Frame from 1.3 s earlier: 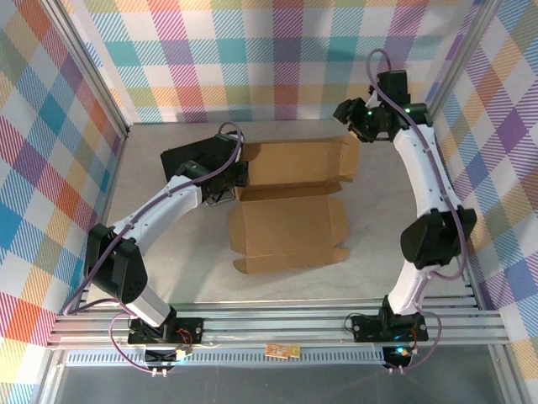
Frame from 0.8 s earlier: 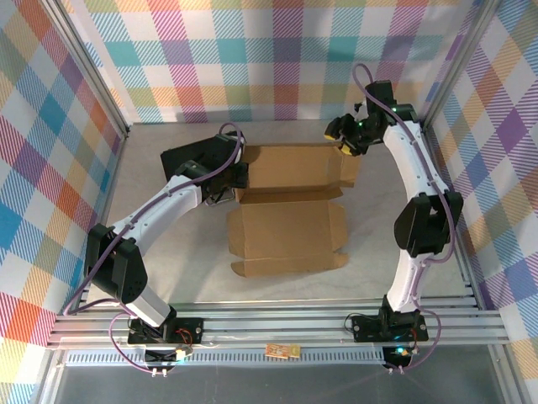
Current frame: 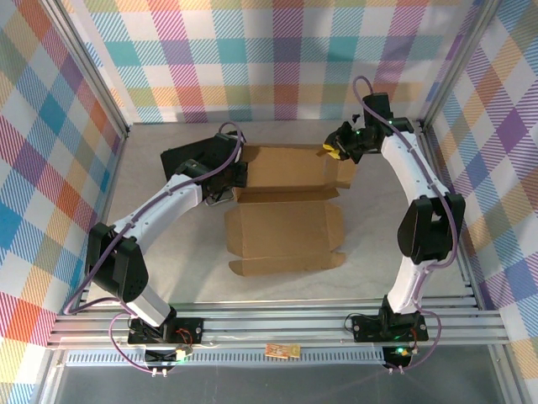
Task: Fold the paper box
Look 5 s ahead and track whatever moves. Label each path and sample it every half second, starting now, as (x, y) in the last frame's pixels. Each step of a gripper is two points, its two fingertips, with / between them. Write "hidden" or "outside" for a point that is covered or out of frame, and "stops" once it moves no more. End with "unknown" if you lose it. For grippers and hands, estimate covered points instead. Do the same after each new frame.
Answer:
brown cardboard box: (288, 208) (290, 203) (291, 199) (292, 195) (292, 196) (292, 196) (291, 196) (290, 195) (288, 193) stops
robot's left gripper: (236, 171)/(237, 171) (235, 170)/(236, 170) (234, 162)/(235, 162) (235, 164)/(236, 164) (235, 165)/(236, 165) (235, 164)/(236, 165) (235, 164)/(236, 164) (234, 164)/(235, 164) (230, 163)/(231, 163) stops
robot's right gripper: (324, 147)/(327, 151) (323, 144)/(330, 154) (344, 165)/(351, 176) (333, 172)/(336, 176) (314, 175)/(318, 177) (349, 171)/(353, 173) (341, 181)/(342, 183) (324, 177)/(325, 178) (346, 146)/(357, 153) (345, 145)/(358, 149) (340, 147)/(344, 148)

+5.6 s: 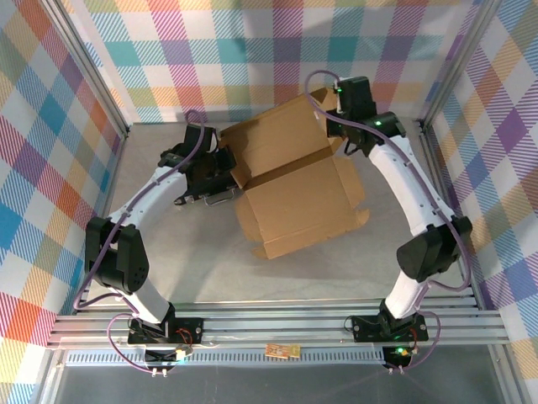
brown cardboard box: (293, 175) (293, 168) (293, 167) (294, 160) (298, 153) (300, 153) (301, 157) (301, 163) stops
robot's left gripper: (231, 162)/(232, 161) (235, 161)/(235, 161) (236, 164)/(237, 163) (229, 161)/(230, 161) (237, 153)/(237, 153) (240, 156)/(240, 156) (241, 156)/(241, 156) (241, 161)/(242, 161) stops
robot's right gripper: (339, 118)/(339, 118) (320, 115)/(320, 115) (312, 115)/(313, 115) (294, 107)/(314, 102) (356, 49)/(367, 55) (339, 68)/(342, 77) (323, 84)/(329, 90) (315, 97)/(326, 97) (309, 103)/(322, 100) (311, 107)/(324, 102) (321, 107)/(321, 107)

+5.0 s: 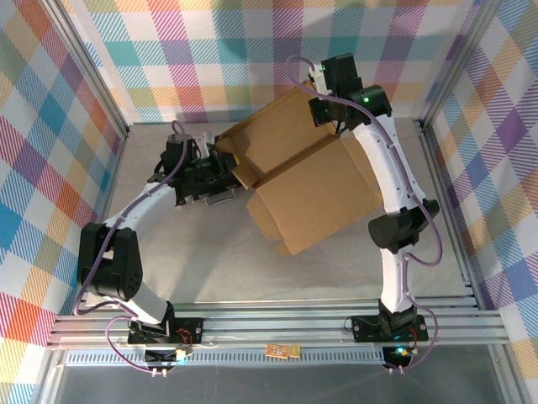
brown cardboard box: (301, 167) (300, 166) (300, 165) (299, 165) (296, 171) (293, 182) (291, 191) (289, 195) (287, 192) stops
robot's left gripper: (238, 162)/(239, 161) (237, 159)/(238, 159) (237, 158)/(237, 157) (237, 157)/(237, 157) (232, 156)/(233, 156) (226, 161)/(227, 161) (230, 176)/(231, 176) (228, 185)/(233, 183) (230, 185)/(237, 181) (232, 188)/(240, 184) (232, 180)/(233, 179)
robot's right gripper: (321, 107)/(321, 106) (319, 107)/(325, 104) (317, 110)/(328, 105) (327, 109)/(327, 109) (329, 110)/(329, 109) (323, 122)/(324, 122) (318, 135)/(319, 135) (315, 143)/(315, 142) stops

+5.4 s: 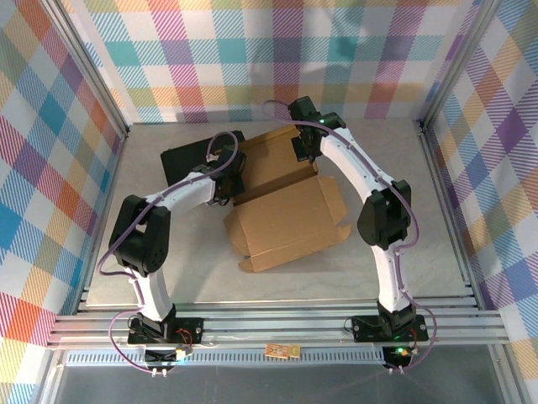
brown cardboard box: (283, 197) (283, 198) (283, 199) (282, 199) (281, 198) (286, 202) (293, 200) (294, 202) (294, 205) stops
robot's left gripper: (228, 189)/(229, 188) (216, 182)/(233, 176) (224, 188)/(232, 185) (226, 184)/(227, 184) (223, 182)/(223, 182) (218, 181)/(227, 179) (208, 156)/(223, 144) (215, 161)/(228, 146) (220, 163)/(226, 152) (225, 164)/(225, 163) (221, 168)/(227, 156)
robot's right gripper: (311, 149)/(312, 149) (310, 152)/(310, 152) (309, 152)/(310, 152) (312, 152)/(312, 152) (312, 152)/(312, 152) (316, 154)/(317, 154) (333, 157)/(333, 157) (324, 160)/(324, 160) stops

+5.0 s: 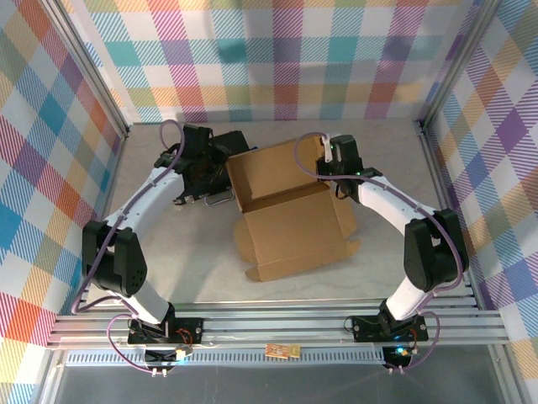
brown cardboard box: (292, 207) (291, 207) (300, 206) (310, 204) (315, 200) (315, 198) (313, 193) (309, 185) (285, 185) (275, 175) (275, 172)
robot's left gripper: (221, 168)/(227, 156) (216, 187)/(229, 174) (228, 235)/(240, 221) (246, 240)/(257, 222) (261, 249)/(273, 230) (284, 234)/(293, 216) (295, 198)/(296, 198) (276, 182)/(276, 182) (260, 162)/(261, 163) (260, 157)/(261, 158) (262, 154)/(262, 154)
robot's right gripper: (323, 162)/(323, 161) (325, 164)/(325, 164) (343, 166)/(344, 166) (362, 184)/(363, 184) (372, 188)/(372, 188) (369, 193)/(370, 194) (361, 193)/(374, 202) (352, 170)/(370, 186) (336, 142)/(351, 151) (322, 142)/(339, 132) (312, 141)/(326, 122)

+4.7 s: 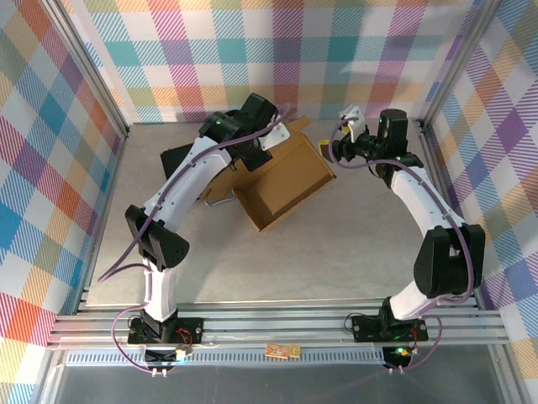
brown cardboard box: (272, 172) (277, 173) (277, 177) (276, 179) (276, 177) (277, 176) (278, 175) (279, 174) (284, 176) (287, 182) (287, 186)
robot's left gripper: (257, 153)/(257, 153) (263, 155)/(264, 155) (263, 155)/(264, 155) (234, 129)/(259, 142) (181, 182)/(204, 181) (202, 166)/(221, 167) (215, 159)/(226, 159) (223, 162)/(230, 162) (234, 163)/(234, 163) (239, 170)/(239, 170) (236, 172)/(236, 172)
robot's right gripper: (319, 143)/(335, 127) (307, 139)/(318, 121) (304, 137)/(305, 135) (313, 148)/(313, 148) (322, 145)/(322, 145) (320, 148)/(320, 148) (319, 151)/(319, 151) (321, 149)/(321, 149) (324, 151)/(324, 151) (326, 152)/(335, 150) (340, 153)/(361, 161)

